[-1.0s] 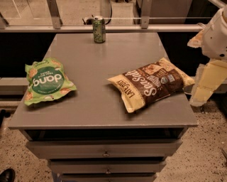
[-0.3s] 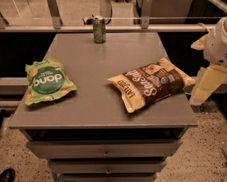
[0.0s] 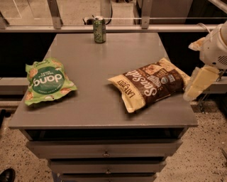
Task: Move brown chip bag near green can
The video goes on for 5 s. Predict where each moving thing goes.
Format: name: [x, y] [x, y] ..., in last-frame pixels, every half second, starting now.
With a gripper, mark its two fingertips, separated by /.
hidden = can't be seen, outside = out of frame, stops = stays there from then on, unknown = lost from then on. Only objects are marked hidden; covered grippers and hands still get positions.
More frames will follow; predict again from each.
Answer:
brown chip bag: [151, 84] [151, 84] [151, 83] [151, 80] [150, 78] [156, 67] [160, 58] [155, 51] [150, 44] [148, 33] [143, 28]
robot gripper: [187, 99]/[189, 47] [177, 97]/[181, 50] [171, 93]/[175, 54] [167, 87]/[170, 58] [162, 82]/[165, 62] [168, 67]/[170, 54] [172, 56]/[175, 44] [167, 50]/[169, 39] [161, 43]/[164, 34] [157, 32]/[160, 25] [152, 27]/[155, 21]

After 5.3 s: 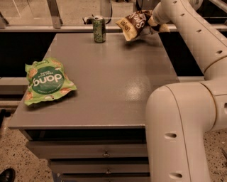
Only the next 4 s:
brown chip bag: [140, 25] [135, 26] [129, 27] [123, 29] [121, 30] [124, 31] stops
green can: [99, 30] [99, 30] [96, 30] [88, 34] [78, 41] [80, 43] stops
robot gripper: [149, 23]/[151, 18] [143, 24]/[146, 19] [137, 26]/[139, 20] [131, 28]/[134, 22] [129, 28]/[132, 22] [122, 36]/[129, 21] [120, 39]/[128, 20] [120, 39]/[128, 21] [127, 37]/[135, 20]

